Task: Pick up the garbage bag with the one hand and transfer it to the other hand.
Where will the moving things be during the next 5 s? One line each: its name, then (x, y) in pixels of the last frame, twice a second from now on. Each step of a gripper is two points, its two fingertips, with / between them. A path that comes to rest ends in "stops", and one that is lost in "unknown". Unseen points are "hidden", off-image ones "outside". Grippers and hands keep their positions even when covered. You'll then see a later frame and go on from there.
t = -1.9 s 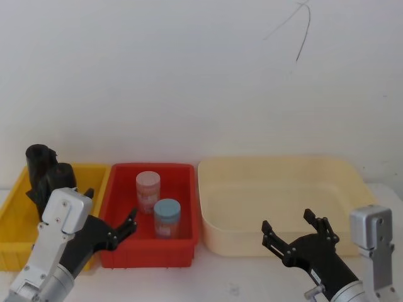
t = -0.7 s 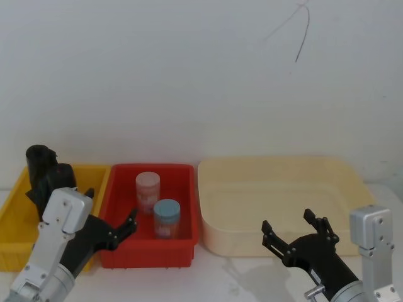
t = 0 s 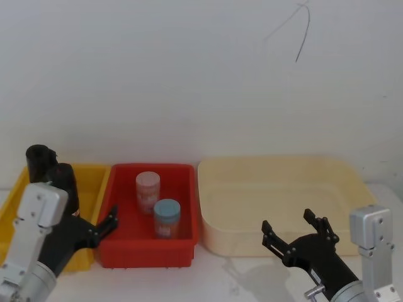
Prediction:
black garbage bag roll: (65, 203) (65, 203) (65, 203) (65, 203) (65, 203) (65, 203) (65, 203) (66, 202) (69, 195) (90, 148) (128, 146)
robot's left gripper: (76, 191)/(119, 207) (52, 181)/(96, 195) (40, 179)/(84, 190) (31, 179)/(74, 189) (37, 175)/(79, 186) (47, 177)/(87, 188) (53, 174)/(91, 185) (62, 175)/(86, 182) (69, 168)/(88, 175) (89, 115)/(109, 124) (129, 83)/(148, 92)

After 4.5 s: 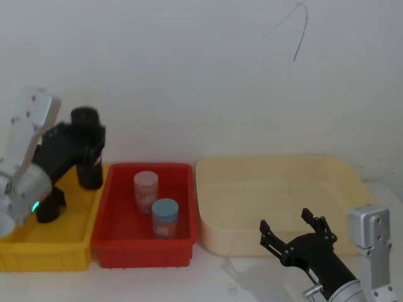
black garbage bag roll: (88, 148) (125, 146) (163, 144) (195, 142) (203, 146) stops
robot's left gripper: (88, 119)/(107, 128) (126, 83)/(145, 93) (174, 100)/(191, 109) (198, 113)/(214, 122) (204, 117)/(221, 126) stops
robot's right gripper: (264, 222)/(305, 210) (264, 222)/(305, 210) (262, 220)/(302, 208) (243, 207)/(282, 194) (216, 206)/(252, 194) (197, 196)/(233, 179) (187, 187)/(223, 167) (189, 178)/(224, 158) (185, 175)/(220, 155) (181, 179)/(216, 163) (183, 176)/(213, 164)

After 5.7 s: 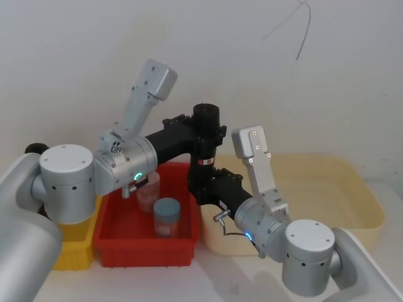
black garbage bag roll: (204, 148) (224, 143) (254, 158) (270, 189) (284, 205) (301, 208) (303, 209) (306, 209) stops
robot's left gripper: (204, 117)/(227, 130) (196, 113)/(229, 131) (178, 108)/(212, 123) (150, 112)/(185, 125) (138, 114)/(174, 127) (135, 115)/(171, 127) stops
robot's right gripper: (190, 173)/(207, 167) (207, 165)/(225, 162) (243, 170)/(260, 169) (259, 184)/(285, 180) (258, 181)/(295, 172) (237, 182)/(272, 169) (178, 202)/(212, 184) (136, 208)/(171, 186) (121, 209)/(156, 187) (119, 210)/(153, 188) (124, 209)/(157, 187)

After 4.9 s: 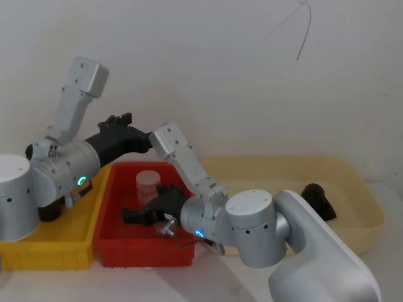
toothpick jar with blue lid: (167, 219) (167, 219) (167, 219) (167, 219) (167, 219) (170, 215) (174, 212) (179, 199) (203, 173) (248, 165) (268, 187)
robot's right gripper: (122, 209)/(155, 187) (131, 208)/(163, 187) (139, 210)/(171, 188) (147, 219)/(176, 195) (150, 222)/(178, 198) (156, 218)/(182, 198) (162, 213)/(182, 197) (164, 194)/(186, 181) (191, 163)/(215, 156) (251, 153)/(275, 152) (279, 156)/(316, 155)

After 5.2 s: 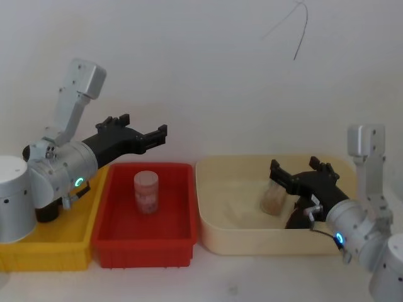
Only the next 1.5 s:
robot's left gripper: (134, 116)/(170, 129) (143, 127)/(177, 141) (146, 132)/(180, 146) (147, 133)/(180, 147)
robot's right gripper: (275, 162)/(313, 158) (244, 189)/(282, 176) (202, 226)/(239, 202) (187, 242)/(224, 214)

